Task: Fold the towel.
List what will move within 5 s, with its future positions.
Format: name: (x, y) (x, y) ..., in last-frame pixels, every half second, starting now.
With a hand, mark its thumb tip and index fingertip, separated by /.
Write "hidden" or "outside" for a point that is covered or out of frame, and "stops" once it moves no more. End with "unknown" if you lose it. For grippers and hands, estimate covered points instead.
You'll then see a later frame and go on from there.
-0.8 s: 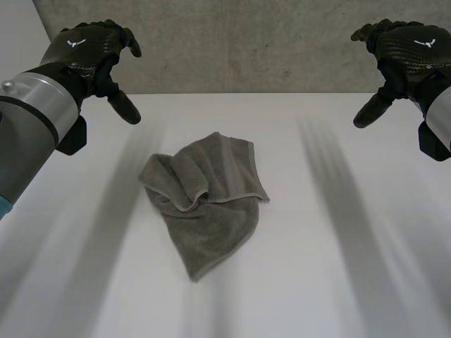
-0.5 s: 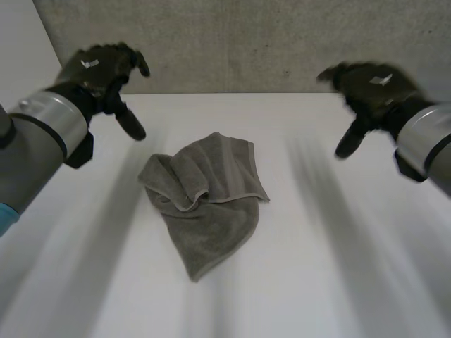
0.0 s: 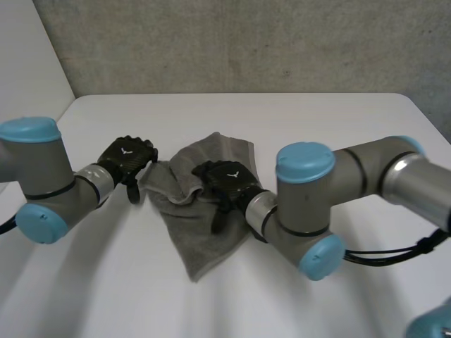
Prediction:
gray towel: (205, 198) (202, 132) (231, 176) (230, 193) (234, 191) (251, 204) (260, 217) (258, 208) (249, 182) (242, 180) (239, 195)
left hand: (135, 201)/(154, 161) (139, 103)/(148, 85) (171, 164)/(187, 145) (163, 222)/(182, 188) (175, 243)/(193, 189) (213, 239)/(227, 191) (225, 237)/(239, 210) (212, 225)/(224, 209) (187, 191)/(196, 176) (171, 195)/(179, 181) (164, 210)/(170, 196)
right hand: (216, 231)/(193, 173) (227, 96)/(218, 70) (284, 195)/(248, 145) (280, 224)/(247, 177) (274, 205)/(253, 173) (289, 226)/(266, 187) (300, 242)/(279, 209) (300, 220)/(284, 200) (294, 176)/(276, 157) (302, 195)/(279, 161) (316, 256)/(292, 196)

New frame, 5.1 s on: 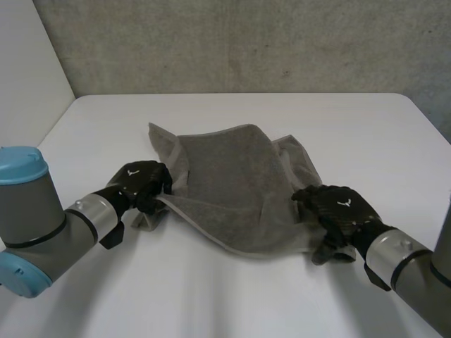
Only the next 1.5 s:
gray towel: (238, 195) (239, 191) (243, 184) (289, 163)
left hand: (162, 207)/(168, 193) (160, 209)/(165, 195) (164, 222)/(170, 205) (156, 186)/(163, 167)
right hand: (316, 261)/(294, 198) (333, 243)/(323, 220) (347, 204)/(340, 185) (391, 139)/(381, 116)

